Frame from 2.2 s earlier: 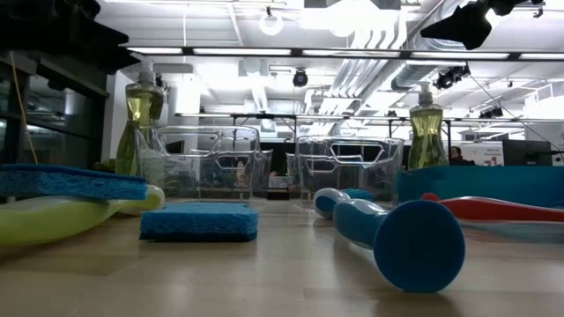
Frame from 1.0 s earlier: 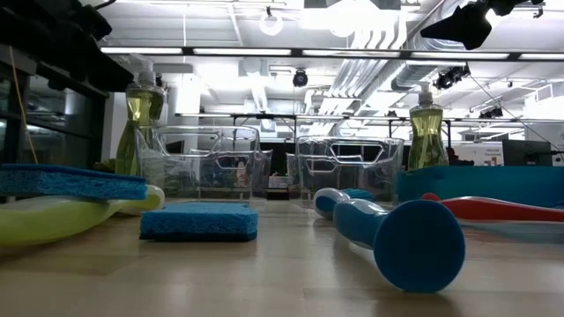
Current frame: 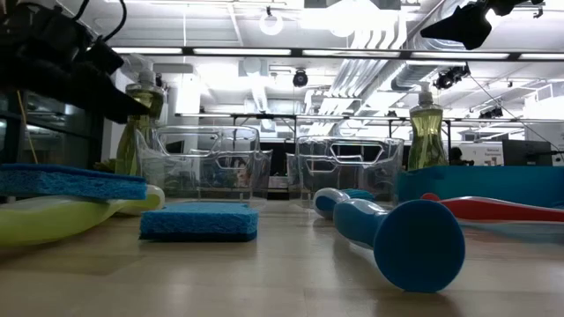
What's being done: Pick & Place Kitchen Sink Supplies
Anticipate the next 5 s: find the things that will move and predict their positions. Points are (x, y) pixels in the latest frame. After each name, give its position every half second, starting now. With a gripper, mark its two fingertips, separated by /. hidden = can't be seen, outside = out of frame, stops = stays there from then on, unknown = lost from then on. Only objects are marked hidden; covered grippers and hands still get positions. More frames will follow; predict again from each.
yellow soap pump bottle: (140, 134) (140, 134) (140, 134) (139, 132) (141, 126) (144, 96) (152, 58) (174, 46) (204, 44) (221, 26) (261, 12)
robot's left gripper: (160, 109)/(150, 100) (168, 102)/(156, 97) (167, 105)/(159, 103) (165, 105)/(160, 103) (168, 93)/(164, 90) (167, 69)/(165, 65) (168, 35)/(169, 28) (195, 26)/(195, 18) (219, 18)/(219, 9) outside outside
robot's right gripper: outside/(421, 34) outside/(421, 34) outside/(421, 34) outside/(421, 34) outside/(421, 34) outside/(421, 34) outside/(421, 34) outside/(417, 24) outside/(413, 14) outside/(382, 23) (341, 8)/(347, 37)

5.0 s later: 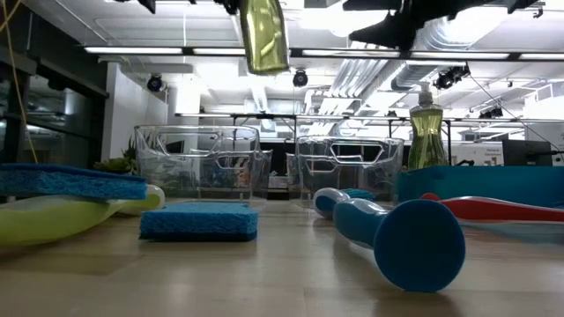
yellow soap pump bottle: (261, 12) (266, 16) (271, 19) (271, 18) (271, 18) (271, 18) (271, 19) (271, 19) (277, 23) (285, 24) (308, 29)
robot's right gripper: (341, 8)/(347, 37) (321, 9)/(321, 40) (310, 10)/(309, 44) (311, 7)/(309, 41) (310, 11)/(309, 44) (282, 34)/(293, 52) (247, 42)/(266, 53) (251, 43)/(266, 51) (258, 48)/(271, 56) (273, 54)/(286, 59) (299, 61)/(312, 63)

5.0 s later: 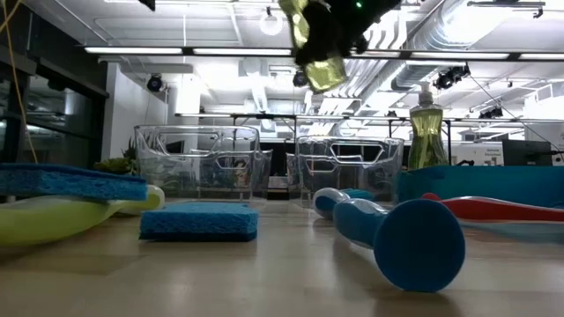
yellow soap pump bottle: (308, 29) (378, 24) (412, 45) (446, 67) (453, 92) (444, 118) (438, 135) (437, 138) (437, 142) (438, 143) (444, 140)
robot's right gripper: (299, 61)/(312, 63) (357, 55)/(371, 60) (398, 81)/(415, 88) (422, 96)/(441, 104) (427, 121)/(447, 126) (419, 143)/(441, 144) (415, 157)/(438, 157) (411, 167)/(435, 167) (408, 170)/(438, 169) (410, 149)/(439, 150) (415, 127)/(443, 131)

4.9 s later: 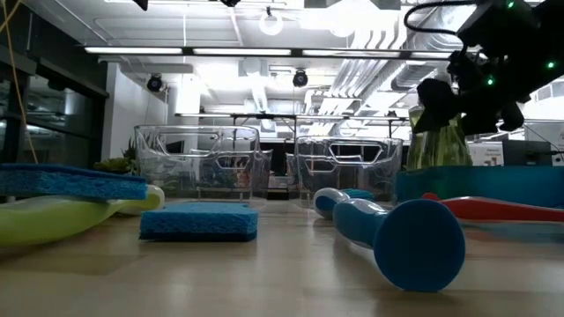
yellow soap pump bottle: (444, 141) (445, 138) (448, 138) (454, 136) (464, 135) (477, 136) (484, 138) (483, 141) stops
robot's right gripper: (415, 131)/(443, 135) (417, 115)/(443, 121) (420, 114)/(440, 119) (424, 107)/(442, 113) (440, 112)/(458, 117) (450, 117)/(471, 118) (457, 114)/(480, 113) (460, 125)/(485, 124) (456, 125)/(480, 124) (453, 125)/(483, 123) (447, 109)/(477, 107)

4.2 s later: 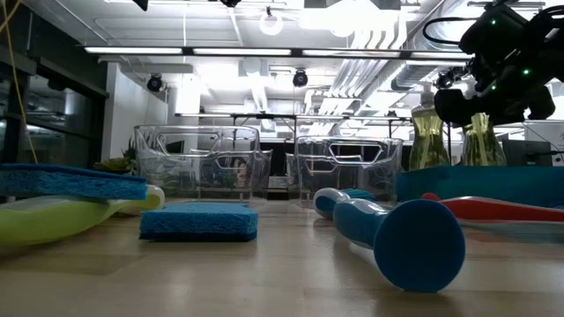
robot's right gripper: (455, 125)/(480, 123) (451, 125)/(481, 123) (446, 98)/(475, 96) (442, 66)/(470, 63) (422, 40)/(444, 45) (410, 10)/(423, 22) (407, 14)/(417, 27) (409, 0)/(415, 18) outside/(414, 10) outside/(407, 16) outside/(407, 14)

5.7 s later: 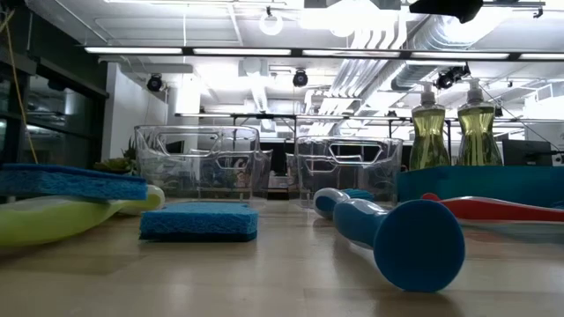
yellow soap pump bottle: hidden hidden hidden hidden hidden hidden hidden hidden (38, 33) (171, 17) (256, 14)
blue scrub sponge: (67, 182) (73, 183) (80, 184) (85, 184) (86, 184) (86, 184) (85, 186) (84, 188) stops
lime green dish brush: (67, 217) (69, 217) (71, 217) (72, 217) (72, 217) (72, 217) (77, 218) (82, 219) (87, 220) stops

